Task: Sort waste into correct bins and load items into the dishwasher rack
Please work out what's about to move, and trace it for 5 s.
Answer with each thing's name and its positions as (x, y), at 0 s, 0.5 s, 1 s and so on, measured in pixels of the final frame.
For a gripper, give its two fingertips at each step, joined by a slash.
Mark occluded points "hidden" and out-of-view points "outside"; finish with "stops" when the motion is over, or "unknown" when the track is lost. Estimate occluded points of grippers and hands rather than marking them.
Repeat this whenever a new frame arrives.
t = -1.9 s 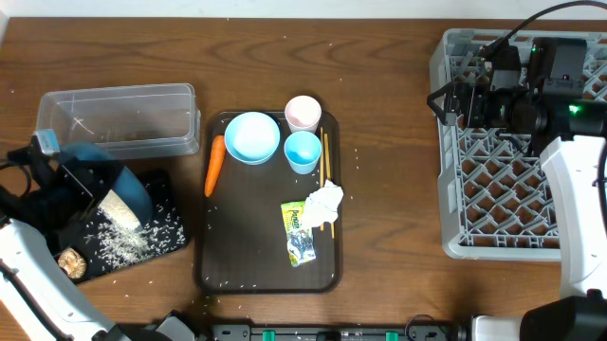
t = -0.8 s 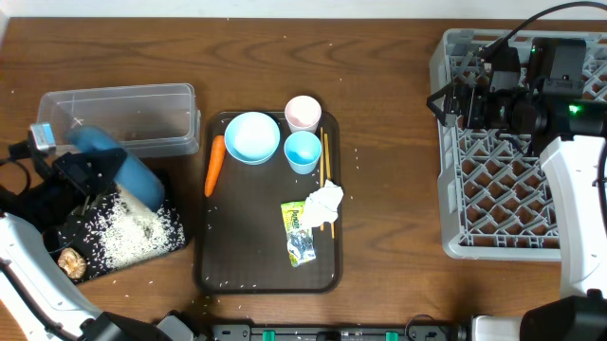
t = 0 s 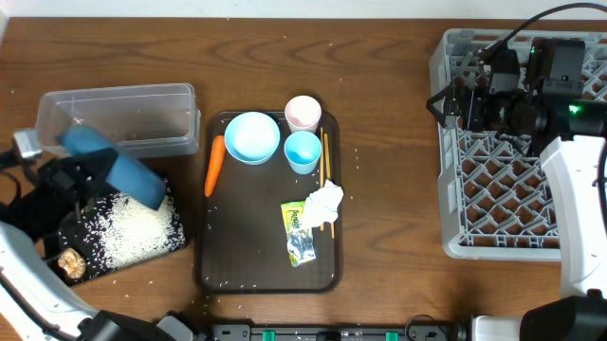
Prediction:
dark blue plate: (112, 169) (98, 178) (90, 182) (83, 187) (109, 182) (184, 163) (223, 185) (241, 200) (244, 210) (252, 219) (255, 221)
robot's left gripper: (113, 153)/(113, 152) (99, 162)/(99, 162) (83, 169)/(83, 168) (82, 173)/(82, 173) (99, 163)/(99, 163) (211, 158)/(212, 158) (276, 195)/(277, 196) (275, 220)/(276, 220) (290, 230)/(291, 231) (285, 229)/(301, 237) (289, 205)/(325, 222)

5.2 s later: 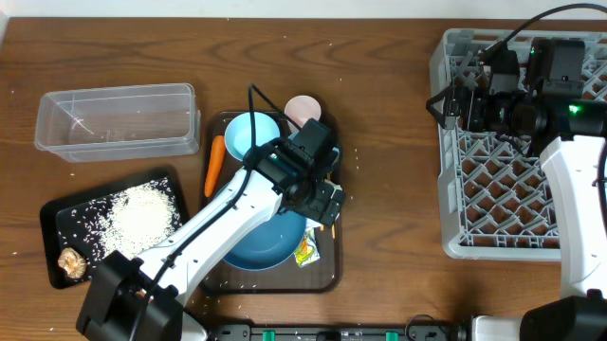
light blue cup: (303, 152) hidden (303, 152) (303, 152) (303, 152) (302, 148) (301, 128) (300, 108) (299, 90) (303, 84) (305, 80)
robot's left gripper: (294, 190)/(334, 211) (281, 138)/(325, 158) (258, 91)/(306, 111) (253, 113)/(298, 131) (292, 144)/(324, 166) (313, 156)/(326, 169) (317, 167)/(318, 168) (317, 157)/(318, 158) (301, 122)/(302, 123) (298, 86)/(298, 86) (304, 87)/(304, 87)
robot's right gripper: (430, 103)/(473, 105) (431, 99)/(474, 100) (432, 92)/(476, 92) (432, 91)/(476, 91) (432, 91)/(476, 91) (433, 91)/(477, 91) (434, 91)/(478, 91) (434, 91)/(477, 92) (417, 86)/(454, 82) (391, 92)/(409, 70) (344, 93)/(351, 64)

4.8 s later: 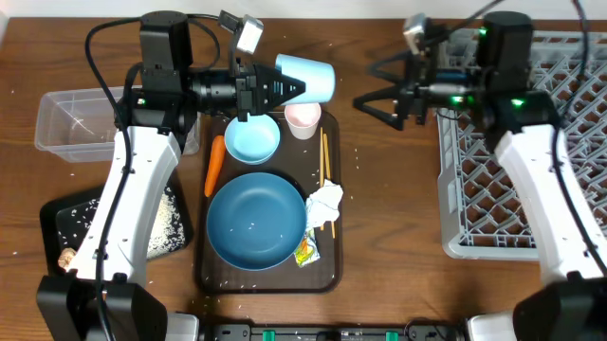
light blue cup: (305, 80) (304, 80) (306, 81) (306, 81) (337, 69) (388, 46) (406, 45) (443, 60) (480, 76) (491, 99) (483, 117)
robot's left gripper: (303, 84)/(303, 85) (302, 86)/(302, 86) (303, 87)/(303, 87) (303, 85)/(304, 90) (303, 84)/(304, 90) (296, 86)/(300, 89) (273, 98)/(281, 99) (260, 98)/(269, 99) (258, 99)/(267, 99) stops
robot's right gripper: (354, 100)/(363, 70) (332, 89)/(333, 63) (316, 92)/(314, 74) (316, 91)/(315, 75) (354, 76)/(352, 62) (402, 54)/(402, 45) (416, 50)/(422, 50) (461, 53)/(482, 60) (501, 61)/(527, 68) (487, 100)/(512, 107) (476, 110)/(499, 117)

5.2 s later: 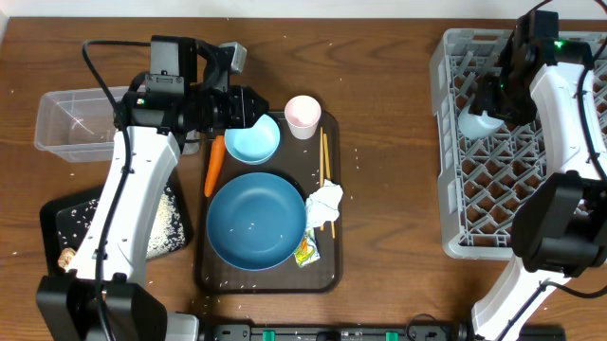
pink cup: (303, 117) (303, 117) hidden hidden hidden (303, 117) hidden hidden (295, 154) (295, 157) (294, 159)
robot's left gripper: (257, 103)/(266, 103) (257, 103)/(266, 104) (306, 114)/(319, 119) (310, 133)/(323, 140) (320, 135)/(338, 150) (308, 117)/(325, 133) (310, 132)/(311, 133) (306, 145)/(307, 145) (303, 159)/(308, 163) (303, 160)/(311, 165) (301, 167)/(308, 172)
robot's right gripper: (473, 110)/(502, 118) (454, 103)/(498, 116) (448, 81)/(493, 92) stops

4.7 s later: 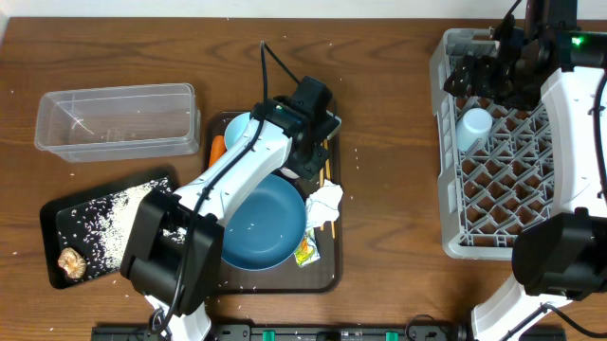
pink cup: (295, 158) (293, 159) (293, 159) (296, 152) (309, 116) (325, 93) (333, 88) (332, 89) (328, 89) (333, 87) (370, 81)
robot's left gripper: (303, 160)/(311, 166) (303, 167)/(306, 169) (305, 167)/(305, 168) (309, 159)/(309, 159) (315, 111)/(316, 111) (325, 95)/(326, 95) (327, 95)/(327, 96) (326, 96)/(326, 96) (325, 94)/(325, 95) (326, 89)/(326, 100) (325, 88)/(326, 98)
robot's right gripper: (448, 86)/(493, 96) (448, 86)/(493, 96) (448, 86)/(493, 96) (446, 87)/(492, 96) (413, 74)/(443, 74) (359, 86)/(367, 67) (358, 97)/(354, 81) (337, 106)/(333, 91) (335, 104)/(332, 90) (336, 100)/(336, 87) (370, 85)/(369, 73)

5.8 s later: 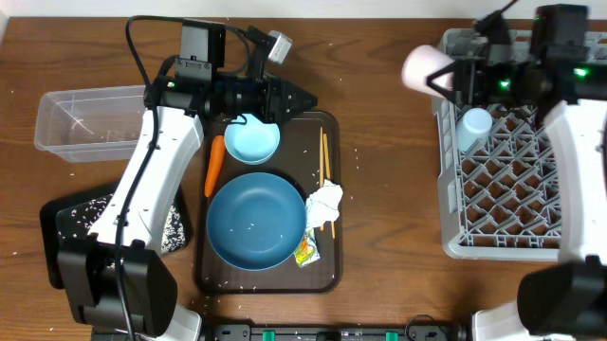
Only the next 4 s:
pink cup: (429, 71) (451, 100) (472, 128) (494, 157) (489, 163) (482, 170) (475, 176) stops
robot's left gripper: (305, 93)/(315, 99) (295, 96)/(307, 101) (293, 99)/(305, 103) (292, 99)/(304, 103) (292, 99)/(304, 103) (292, 99)/(304, 103) (292, 99)/(304, 104) (276, 115)/(291, 119) (234, 140)/(262, 145)
robot's right gripper: (435, 80)/(455, 79) (486, 130)/(512, 136) (499, 147)/(526, 153) (485, 152)/(512, 158) (480, 159)/(506, 165) (474, 158)/(512, 166) (470, 155)/(508, 163) (453, 118)/(498, 122) (404, 95)/(454, 90)

